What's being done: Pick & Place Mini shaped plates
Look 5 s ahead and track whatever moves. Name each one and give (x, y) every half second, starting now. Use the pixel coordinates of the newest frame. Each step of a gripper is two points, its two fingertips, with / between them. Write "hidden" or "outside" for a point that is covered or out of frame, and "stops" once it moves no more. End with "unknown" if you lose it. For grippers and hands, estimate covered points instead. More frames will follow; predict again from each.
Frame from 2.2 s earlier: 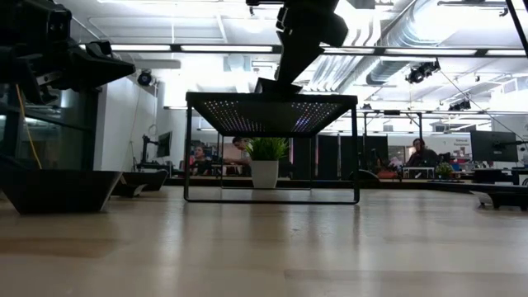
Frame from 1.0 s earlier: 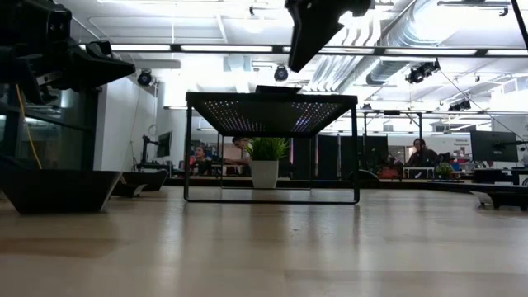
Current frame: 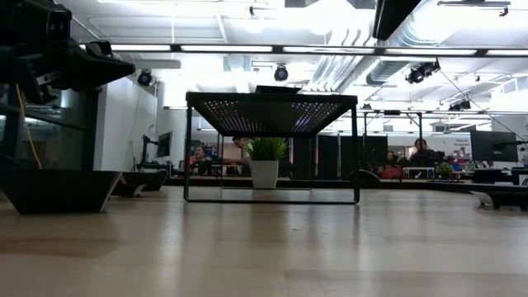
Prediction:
robot's right gripper: (383, 41)/(378, 39) (418, 97)/(410, 89) (487, 135)/(479, 126) outside (520, 186)/(512, 179) outside/(526, 189) outside/(522, 183) outside/(522, 183) outside/(518, 185) outside/(517, 190) outside/(523, 203)

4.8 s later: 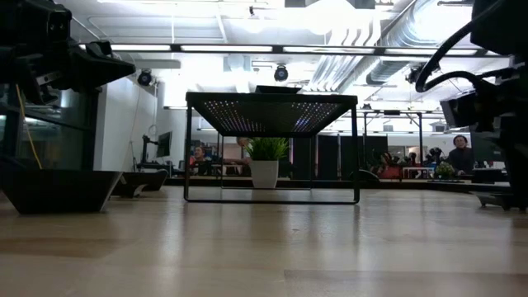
small black square plate: (505, 196) (503, 196) (502, 192) (494, 156) (445, 108) (393, 80) (343, 63) (298, 60) (277, 72) (274, 81) (278, 88)
robot's right gripper: outside/(524, 204) outside outside (504, 152)/(504, 152) (454, 102)/(454, 101) (403, 77)/(403, 77) (349, 59)/(349, 59) (305, 57)/(305, 57) (283, 71)/(283, 71) (280, 79)/(280, 79) (285, 82)/(284, 81)

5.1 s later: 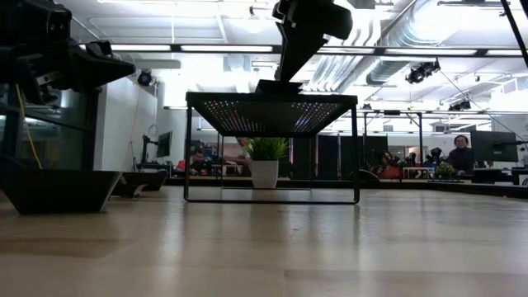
robot's left gripper: (134, 73)/(134, 73) (134, 73)/(134, 73) (134, 73)/(134, 73) (134, 73)/(134, 73) (134, 73)/(134, 73) (134, 73)/(134, 73) (134, 73)/(134, 73) (134, 73)/(134, 73) (134, 73)/(134, 73) (134, 73)/(134, 73) (133, 61)/(133, 61)
robot's right gripper: (285, 82)/(284, 80) (287, 77)/(285, 74) (334, 20)/(333, 19) (365, 70)/(364, 70) (382, 87)/(382, 87) (400, 93)/(399, 93) (408, 101)/(408, 101) (420, 93)/(420, 93) stops

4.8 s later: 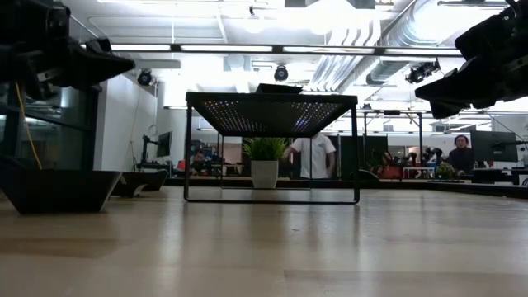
robot's left gripper: (135, 67)/(134, 67) (134, 63)/(134, 63) (141, 85)/(139, 85) (151, 110)/(149, 110) (138, 117)/(138, 118) (132, 122)/(131, 123) (138, 123)/(134, 127) (136, 151)/(134, 157) (137, 165)/(135, 172) (135, 168)/(133, 177) (139, 171)/(137, 178)

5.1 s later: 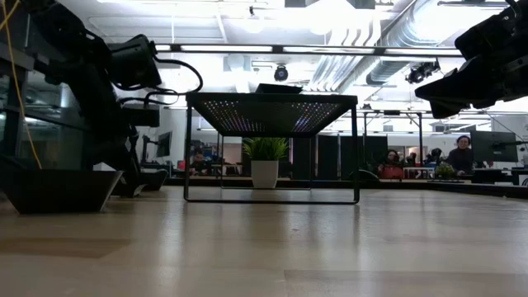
small black square plate: (147, 181) (147, 181) (149, 175) (156, 135) (178, 93) (214, 80) (252, 82) (274, 86) (279, 93) stops
robot's left gripper: (138, 171)/(137, 178) (136, 174)/(136, 176) (139, 171)/(139, 171) (143, 130)/(143, 130) (169, 85)/(169, 85) (207, 72)/(207, 72) (245, 76)/(245, 76) (266, 84)/(266, 84) (270, 93)/(270, 93) (269, 102)/(269, 102) (270, 103)/(269, 104)

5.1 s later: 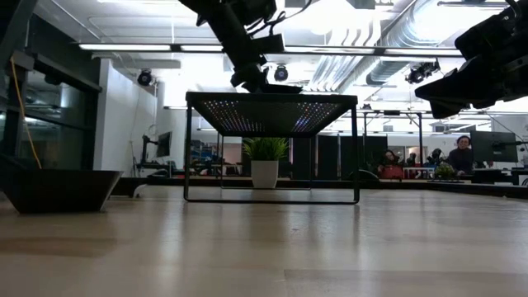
small black square plate: (59, 191) (59, 191) (59, 191) (59, 191) (59, 191) (59, 191) (59, 191) (61, 188) (67, 177) (64, 191) (64, 191)
robot's left gripper: (270, 103)/(269, 104) (258, 94)/(258, 96) (206, 86)/(205, 87) (165, 125)/(163, 125) (124, 145)/(121, 145) (95, 140)/(91, 138) (67, 146)/(60, 144) (79, 159)/(74, 158) (77, 172)/(72, 171) (80, 172)/(75, 171) (112, 130)/(108, 128)

